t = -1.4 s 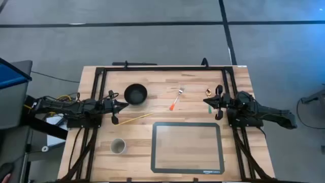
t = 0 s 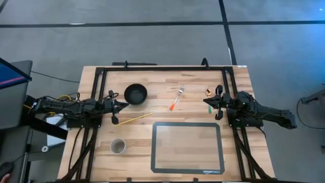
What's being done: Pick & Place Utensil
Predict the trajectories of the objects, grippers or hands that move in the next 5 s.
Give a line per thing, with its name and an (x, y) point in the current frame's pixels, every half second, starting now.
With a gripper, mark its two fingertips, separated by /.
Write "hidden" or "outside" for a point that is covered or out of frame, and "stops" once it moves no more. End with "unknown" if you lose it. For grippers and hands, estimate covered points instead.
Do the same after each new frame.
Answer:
robot's left gripper: (129, 104)/(129, 104) (129, 104)/(129, 104) (129, 104)/(129, 104) (129, 104)/(129, 104) (129, 104)/(129, 104) (129, 104)/(129, 104) (129, 104)/(129, 104) (129, 104)/(129, 104) (129, 103)/(129, 104) (127, 97)/(127, 98) (138, 95)/(139, 101)
robot's right gripper: (203, 100)/(203, 100) (203, 100)/(203, 100) (203, 100)/(203, 100) (203, 100)/(203, 100) (203, 100)/(203, 100) (203, 100)/(203, 100) (203, 100)/(203, 100) (203, 100)/(203, 100) (203, 100)/(203, 100) (204, 95)/(204, 95) (205, 93)/(205, 92)

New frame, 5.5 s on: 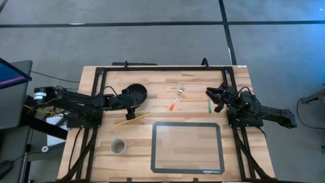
black bowl: (136, 95) (142, 99) (154, 111) (154, 116) (153, 117) (153, 116) (155, 120) (164, 128) (184, 145) (188, 150) (191, 143)
robot's left gripper: (139, 100)/(140, 106) (144, 111)/(144, 111) (151, 124)/(150, 124) (148, 129)/(148, 129) (148, 128)/(147, 129) (148, 127)/(148, 127) (150, 123)/(149, 125) (152, 116)/(151, 119) (152, 112)/(151, 115) (152, 112)/(151, 115) (152, 108)/(152, 112)
robot's right gripper: (206, 91)/(207, 88) (207, 91)/(208, 88) (196, 103)/(196, 99) (168, 124)/(167, 119) (159, 130)/(158, 126) (158, 127)/(158, 125) (160, 127)/(160, 127) (167, 139)/(167, 139) (184, 156)/(184, 156) (187, 165)/(187, 164) (185, 164)/(186, 161)

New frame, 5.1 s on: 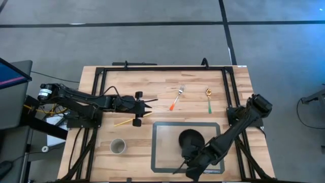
gold spoon with green handle: (209, 100) (209, 100) (209, 100) (209, 100) (209, 100) (204, 100) (200, 100) (185, 126) (199, 156) (195, 151) (194, 149)
robot's left gripper: (152, 108)/(152, 111) (152, 108)/(152, 111) (152, 108)/(152, 111) (152, 108)/(152, 111) (152, 108)/(152, 111) (152, 108)/(152, 111) (152, 108)/(152, 111) (152, 108)/(152, 111) (152, 108)/(152, 111) (156, 116)/(155, 119) (164, 140)/(163, 141)
robot's right gripper: (185, 163)/(185, 160) (187, 135)/(188, 132) (202, 111)/(204, 109) (210, 102)/(212, 101) (208, 102)/(210, 102) (208, 103)/(210, 103) (201, 103)/(201, 103) (188, 127)/(188, 127) (200, 158)/(200, 158) (196, 149)/(196, 149) (196, 151)/(196, 151)

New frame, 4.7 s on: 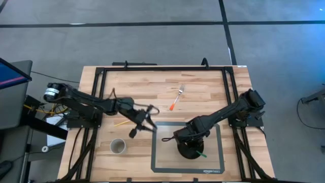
robot's left gripper: (157, 130)/(156, 133) (169, 143)/(169, 143) (173, 145)/(173, 145) (174, 143)/(174, 143) (176, 135)/(176, 135) (178, 114)/(177, 117) (176, 101)/(176, 104) (179, 97)/(180, 100) (177, 94)/(178, 97) (174, 92)/(176, 95) (174, 95)/(174, 95)
robot's right gripper: (195, 150)/(195, 150) (195, 150)/(195, 150) (194, 149)/(194, 149) (193, 150)/(194, 148) (193, 143)/(194, 141) (199, 115)/(200, 113) (197, 106)/(199, 104) (192, 105)/(193, 103) (190, 102)/(191, 101) (189, 102)/(190, 100) (186, 101)/(187, 100)

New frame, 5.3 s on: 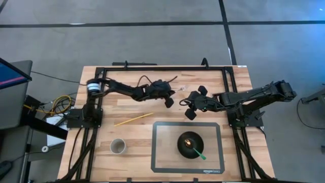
gold spoon with green handle: (194, 148) (194, 148) (194, 148) (192, 149) (187, 150) (187, 152) (190, 153) stops
fork with orange handle: (172, 93) (161, 111) (170, 133) (182, 142) (182, 140) (183, 143) (184, 146) stops
robot's left gripper: (175, 93)/(175, 93) (157, 111)/(157, 112) (168, 132)/(168, 132) (178, 143)/(178, 143) (178, 140)/(178, 140) (179, 138)/(179, 139) (178, 135)/(178, 136) (144, 120)/(144, 122) (134, 117)/(133, 118) (139, 125)/(138, 129) (122, 149)/(122, 152)
robot's right gripper: (184, 101)/(185, 99) (184, 111)/(184, 109) (193, 129)/(194, 127) (196, 133)/(196, 131) (194, 134)/(195, 132) (192, 140)/(192, 140) (192, 143)/(192, 143) (178, 138)/(178, 138) (168, 125)/(168, 122) (165, 116)/(166, 111) (166, 117)/(167, 113)

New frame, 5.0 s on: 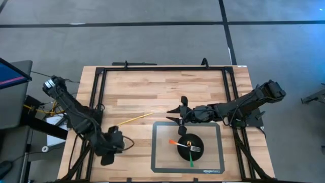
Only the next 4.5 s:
grey cup: (118, 146) (118, 146) (123, 145) (149, 136) (161, 133) stops
robot's left gripper: (122, 149)/(122, 152) (120, 153)/(119, 159) (124, 153)/(123, 153) (150, 138)/(150, 138) (158, 135)/(158, 135) (159, 134)/(158, 135) (158, 135)/(156, 139) (143, 118)/(142, 122) (143, 110)/(144, 113) (144, 113)/(145, 116)
robot's right gripper: (166, 117)/(167, 113) (166, 117)/(167, 113) (166, 117)/(167, 113) (175, 120)/(176, 115) (186, 115)/(187, 111) stops

